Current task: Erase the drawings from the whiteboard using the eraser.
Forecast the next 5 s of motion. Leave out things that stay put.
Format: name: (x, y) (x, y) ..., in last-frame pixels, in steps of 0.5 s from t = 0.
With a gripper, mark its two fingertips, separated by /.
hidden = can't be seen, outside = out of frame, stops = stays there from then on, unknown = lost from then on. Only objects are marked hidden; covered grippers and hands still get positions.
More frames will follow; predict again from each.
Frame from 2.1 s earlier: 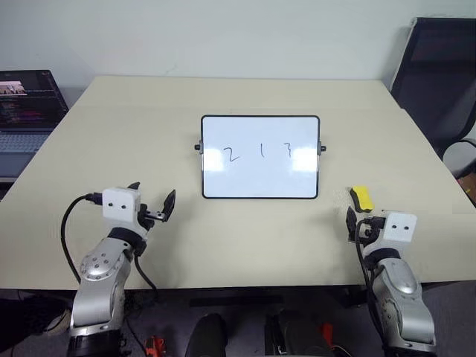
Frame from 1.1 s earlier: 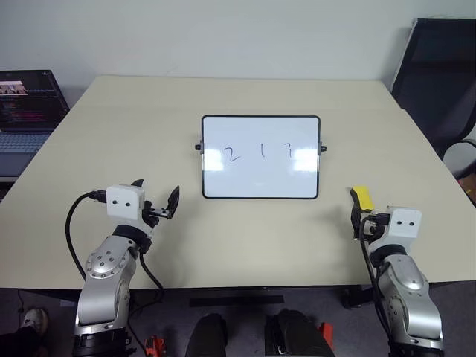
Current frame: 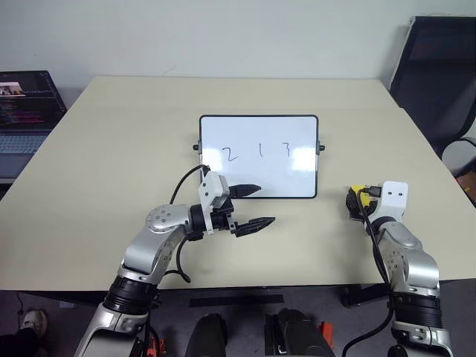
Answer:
yellow and black eraser: (361, 199) (361, 199) (364, 195) (351, 180) (313, 143) (294, 139) (293, 140) (290, 138) (291, 146) (298, 160) (305, 174)
left gripper: (261, 187)/(275, 218) (260, 189)/(274, 219) (258, 188)/(272, 218) (248, 181)/(265, 207) (228, 160)/(253, 178) (231, 155)/(256, 173) (229, 153)/(254, 170) (226, 150)/(252, 168) (223, 151)/(249, 169) (217, 157)/(244, 174) (211, 162)/(239, 179)
right gripper: (348, 193)/(381, 196) (348, 193)/(380, 196) (355, 192)/(371, 191) (342, 176)/(358, 175) (302, 139)/(319, 138) (284, 138)/(300, 135) (283, 138)/(299, 135) (280, 137)/(296, 134) (280, 144)/(297, 141) (286, 157)/(303, 154) (292, 169)/(309, 167)

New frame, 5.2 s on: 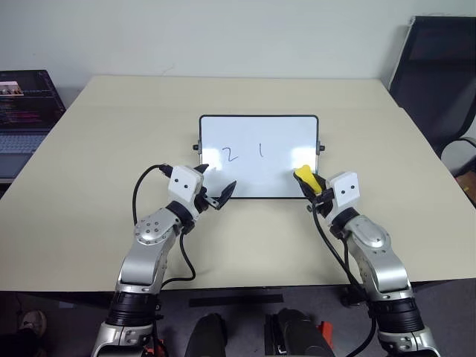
yellow and black eraser: (308, 180) (274, 150) (269, 150) (277, 163) (286, 171) (290, 172) (275, 163) (247, 147) (233, 141) (230, 141) (225, 143)
left gripper: (208, 164)/(237, 181) (200, 161)/(228, 178) (200, 159)/(228, 176) (202, 158)/(230, 174) (199, 162)/(226, 179) (196, 165)/(224, 182) (196, 164)/(224, 181) (190, 165)/(218, 182) (185, 166)/(214, 182) stops
right gripper: (294, 174)/(312, 173) (261, 148)/(278, 144) (259, 150)/(275, 145) (268, 164)/(283, 158) (273, 170)/(290, 165) (275, 170)/(293, 165) (260, 161)/(277, 156) (235, 148)/(251, 141) (224, 143)/(239, 135) (221, 143)/(236, 135) (216, 146)/(231, 137)

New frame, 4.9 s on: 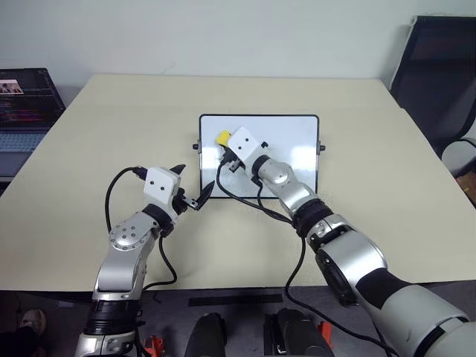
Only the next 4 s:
yellow and black eraser: (228, 141) (241, 147) (266, 154) (311, 169) (345, 177) (367, 193) (363, 198) (360, 200) (358, 202)
left gripper: (185, 164)/(214, 181) (187, 163)/(216, 180) (188, 164)/(218, 180) (192, 170)/(221, 187) (226, 169)/(250, 191) (274, 188)/(289, 220) (275, 190)/(287, 222) (275, 188)/(287, 221) (218, 152)/(242, 174)
right gripper: (219, 144)/(234, 135) (231, 149)/(245, 141) (253, 155)/(269, 148) (296, 165)/(314, 162) (332, 175)/(350, 172) (354, 190)/(371, 188) (351, 193)/(369, 192) (346, 196)/(376, 194) (362, 174)/(398, 173)

